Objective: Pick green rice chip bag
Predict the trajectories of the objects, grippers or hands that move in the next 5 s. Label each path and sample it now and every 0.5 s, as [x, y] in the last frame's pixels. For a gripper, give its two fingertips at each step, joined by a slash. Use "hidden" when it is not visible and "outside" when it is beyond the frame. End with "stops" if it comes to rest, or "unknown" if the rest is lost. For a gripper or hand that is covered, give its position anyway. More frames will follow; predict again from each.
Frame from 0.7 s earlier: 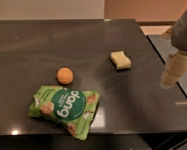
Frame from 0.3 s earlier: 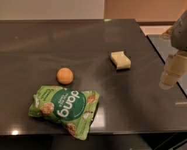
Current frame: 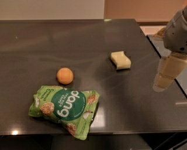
green rice chip bag: [66, 108] [66, 108] [66, 108] [66, 108] [66, 108] [66, 108] [66, 108] [66, 109] [64, 109] [62, 110] [63, 107]
robot gripper: [158, 89]/[152, 39] [137, 100]/[129, 47] [116, 111]/[109, 56] [98, 120]/[94, 65] [83, 123]/[84, 70] [73, 126]/[78, 73] [65, 129]/[72, 78] [59, 130]/[68, 84] [59, 124]/[66, 95] [60, 120]/[64, 102] [65, 115]/[68, 99]

